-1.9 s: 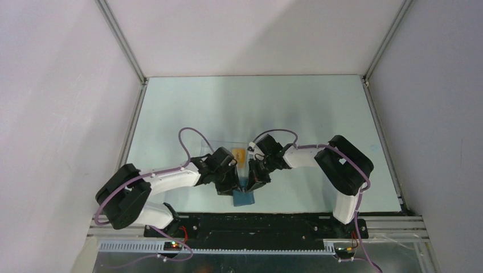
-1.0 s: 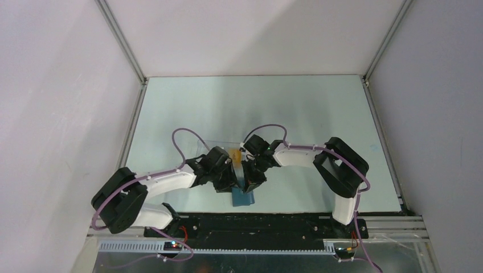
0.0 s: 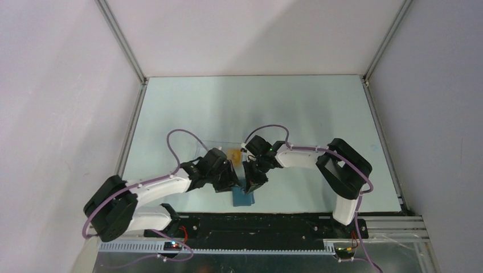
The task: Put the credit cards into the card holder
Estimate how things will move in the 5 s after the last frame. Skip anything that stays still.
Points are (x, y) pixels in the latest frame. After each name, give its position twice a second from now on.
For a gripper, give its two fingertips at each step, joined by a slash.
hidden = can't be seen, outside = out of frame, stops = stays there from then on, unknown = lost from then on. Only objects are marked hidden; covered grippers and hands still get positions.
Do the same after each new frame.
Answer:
robot's left gripper: (232, 188)/(241, 185) (237, 188)/(242, 187) (243, 191)/(244, 191) (243, 190)/(243, 190) (245, 186)/(245, 186) (244, 187)/(244, 187) (242, 189)/(242, 189) stops
robot's right gripper: (247, 192)/(247, 192) (247, 193)/(247, 193) (247, 193)/(247, 193) (244, 191)/(251, 191) (250, 184)/(262, 183) (250, 193)/(263, 192) (250, 199)/(256, 199) stops

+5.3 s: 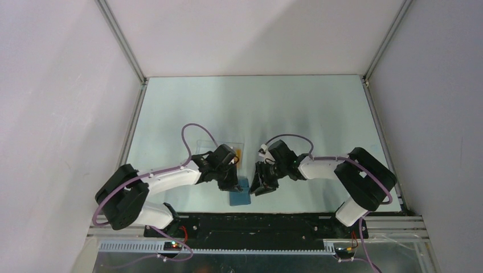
blue card holder: (239, 192) (239, 191) (239, 191) (236, 192) (233, 193) (231, 194) (231, 194) (239, 190) (259, 182) (272, 176) (272, 176)
clear plastic tray: (220, 155) (220, 155) (220, 155) (219, 155) (218, 155) (217, 155) (217, 154) (218, 152) (222, 145) (224, 141) (224, 141)
orange credit cards: (235, 158) (235, 158) (235, 158) hidden hidden hidden (231, 157) (232, 154) (236, 146) (238, 141) (238, 141)
robot's left gripper: (241, 190)/(241, 190) (239, 190)/(239, 190) (241, 191)/(241, 191) (238, 192)/(238, 192) (235, 193)/(235, 193) (234, 191)/(235, 191) (224, 193)/(232, 191) (220, 202)/(227, 198) (251, 185)/(253, 184) (256, 177)/(264, 174) (261, 170)/(267, 168)
robot's right gripper: (249, 192)/(254, 194) (245, 188)/(252, 190) (243, 189)/(249, 190) (241, 190)/(247, 190) (240, 190)/(244, 190) (240, 192)/(242, 192) (239, 192)/(241, 192) (235, 190)/(244, 190) (271, 173)/(281, 179) (281, 172)/(290, 178) (283, 175)/(289, 179)

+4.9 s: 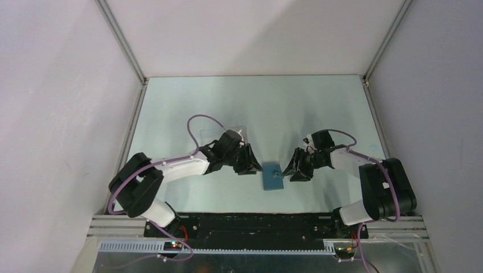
blue card holder: (272, 176) (272, 176) (272, 176) (271, 176) (270, 176) (270, 176) (269, 176) (266, 175) (262, 175) stops
robot's left gripper: (257, 172)/(262, 170) (267, 172)/(271, 170) (270, 175)/(274, 174) (271, 174)/(272, 174) (270, 174)/(270, 174) (269, 174)/(269, 174) (268, 174)/(268, 174) (264, 173)/(270, 172) (261, 173)/(268, 172) (260, 174)/(264, 173) (261, 176)/(263, 175)
robot's right gripper: (283, 174)/(290, 179) (282, 175)/(286, 178) (280, 174)/(283, 177) (278, 176)/(281, 178) (277, 176)/(280, 178) (274, 173)/(282, 178) (274, 172)/(279, 175) (272, 173)/(276, 175) (269, 174)/(273, 176) stops

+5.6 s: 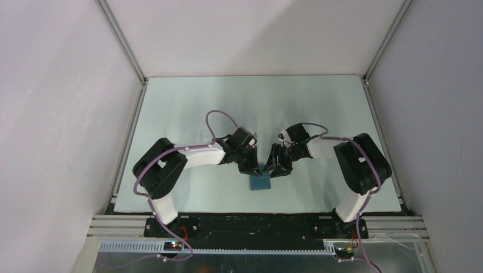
blue card holder: (260, 176) (257, 176) (255, 175) (252, 175) stops
robot's left gripper: (261, 174)/(261, 174) (258, 174)/(258, 174) (258, 174)/(258, 174) (255, 175)/(255, 175) (244, 173)/(254, 173) (237, 174)/(251, 173) (232, 178)/(247, 178) (236, 177)/(247, 175) (237, 176)/(244, 175) (240, 176)/(244, 175) (239, 176)/(248, 174)
robot's right gripper: (263, 172)/(270, 176) (261, 173)/(268, 176) (261, 175)/(266, 177) (259, 179)/(264, 180) (256, 180)/(260, 181) (253, 181)/(257, 182) (252, 179)/(257, 181) (251, 179)/(256, 180) (251, 179)/(256, 180) (250, 178)/(260, 180) (257, 175)/(267, 179)

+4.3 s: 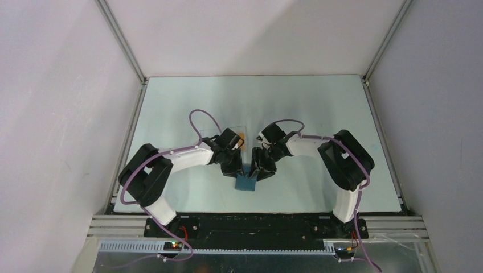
robot's left gripper: (238, 176)/(244, 175) (240, 176)/(245, 175) (232, 175)/(249, 170) (202, 148)/(218, 141) (219, 159)/(233, 155) (247, 171)/(253, 170) (252, 172)/(254, 171) (251, 172)/(254, 171) (248, 176)/(252, 175) stops
robot's right gripper: (250, 178)/(257, 180) (254, 177)/(265, 180) (258, 172)/(270, 177) (268, 158)/(284, 162) (257, 172)/(268, 176) (258, 177)/(262, 178) (257, 177)/(261, 179) (256, 178)/(260, 179) stops

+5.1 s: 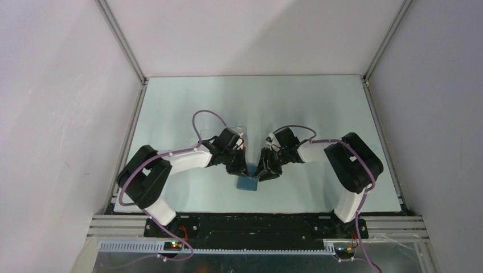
blue card holder: (248, 176) (246, 176) (244, 176) (242, 176) (237, 176) stops
robot's left gripper: (249, 175)/(249, 175) (246, 175)/(246, 175) (245, 176)/(245, 176) (244, 176)/(244, 176) (231, 174)/(244, 174) (222, 163)/(239, 160) (219, 178)/(226, 175) (227, 176)/(228, 175) (229, 176)/(230, 176) (225, 172)/(239, 166) (204, 153)/(219, 145)
robot's right gripper: (253, 177)/(259, 179) (251, 176)/(256, 178) (249, 177)/(255, 178) (249, 179)/(254, 180) (247, 178)/(255, 179) (246, 178)/(255, 178) (245, 175)/(246, 175) (241, 176)/(241, 176) (241, 176)/(241, 176) (241, 176)/(241, 176) (236, 168)/(248, 166)

